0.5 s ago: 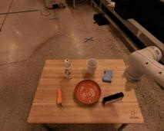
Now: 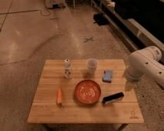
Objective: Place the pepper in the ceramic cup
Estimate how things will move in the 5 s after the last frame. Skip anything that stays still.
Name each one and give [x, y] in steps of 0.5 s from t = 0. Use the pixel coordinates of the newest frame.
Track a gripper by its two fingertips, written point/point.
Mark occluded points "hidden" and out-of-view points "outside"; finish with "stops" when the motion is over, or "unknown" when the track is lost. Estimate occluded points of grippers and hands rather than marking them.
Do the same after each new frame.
robot's right gripper: [126, 93]/[122, 78] [126, 93]/[122, 78] [126, 93]/[122, 78] [120, 94]/[116, 79] [107, 96]/[103, 81] [93, 97]/[89, 82] [83, 99]/[78, 85] [76, 100]/[70, 87] [72, 101]/[66, 88] [70, 99]/[65, 87] [70, 99]/[64, 84]

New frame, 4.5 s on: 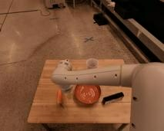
orange pepper: [60, 98] [59, 98] [59, 98] [59, 98] [58, 98] [58, 98] [58, 98] [57, 98] [57, 98] [56, 97] [55, 97]
robot's right gripper: [70, 99]/[65, 87] [70, 99]/[64, 84] [70, 98]/[64, 85] [68, 98]/[62, 85] [65, 99]/[60, 86] [65, 100]/[60, 87] [65, 101]/[59, 88] [64, 102]/[58, 89] [60, 102]/[52, 90] [59, 103]/[50, 93] [58, 102]/[52, 95]

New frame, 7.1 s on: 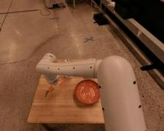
orange pepper: [55, 86] [56, 79] [62, 73] [69, 69] [74, 65] [78, 61] [83, 60] [86, 59] [87, 59] stops
robot's right gripper: [55, 89]/[54, 88] [56, 83]/[55, 82] [62, 76]/[61, 75] [68, 72]/[67, 71] [74, 68]/[73, 67] [78, 64]/[78, 64] [82, 63]/[82, 62] [86, 62]/[85, 62] [87, 62]/[87, 62] [88, 62]/[88, 62] [89, 62]/[88, 62]

